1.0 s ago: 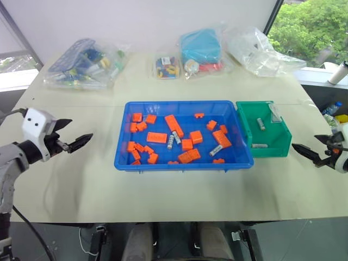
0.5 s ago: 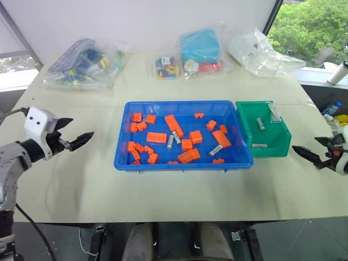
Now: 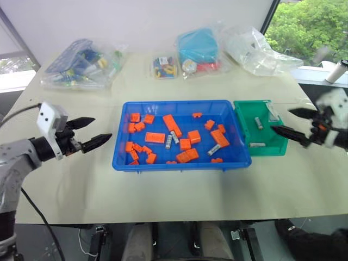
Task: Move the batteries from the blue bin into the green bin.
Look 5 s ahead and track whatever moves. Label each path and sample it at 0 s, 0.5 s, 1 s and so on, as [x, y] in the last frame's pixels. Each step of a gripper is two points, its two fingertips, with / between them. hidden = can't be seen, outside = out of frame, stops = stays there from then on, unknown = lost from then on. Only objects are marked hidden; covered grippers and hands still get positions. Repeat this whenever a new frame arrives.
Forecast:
grey battery: [170, 141] [170, 141] [170, 141] [169, 142] [197, 109] [266, 122] [258, 132] hidden hidden [260, 129] hidden
grey battery: [176, 137] [176, 137] [176, 137] hidden [178, 135] [178, 135] [178, 135] [178, 135] [178, 135] [175, 132] [170, 127]
left gripper: [95, 119]/[112, 134] [126, 130]/[134, 156] [128, 132]/[137, 158] [130, 126]/[139, 152] [138, 128]/[147, 153] [149, 119]/[157, 144] [150, 121]/[158, 145] [145, 123]/[154, 148] [144, 122]/[153, 147] [146, 121]/[155, 146] [148, 121]/[157, 146]
right gripper: [288, 110]/[270, 127] [171, 117]/[166, 141] [171, 136]/[163, 152] [171, 141]/[166, 149] [200, 102]/[191, 116] [272, 113]/[256, 127] [206, 101]/[192, 119] [186, 133]/[172, 147] [178, 124]/[168, 144] [176, 125]/[171, 137] [180, 126]/[178, 133]

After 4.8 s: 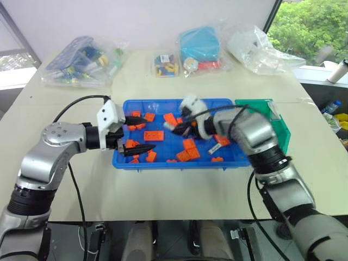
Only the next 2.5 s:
grey battery: [215, 150] [215, 150] [215, 150] [215, 150] [212, 143] [213, 129]
right gripper: [175, 127]/[172, 131] [188, 126]/[188, 136] [202, 124]/[204, 141] [212, 128]/[217, 150] [210, 132]/[212, 145] [210, 127]/[210, 133]

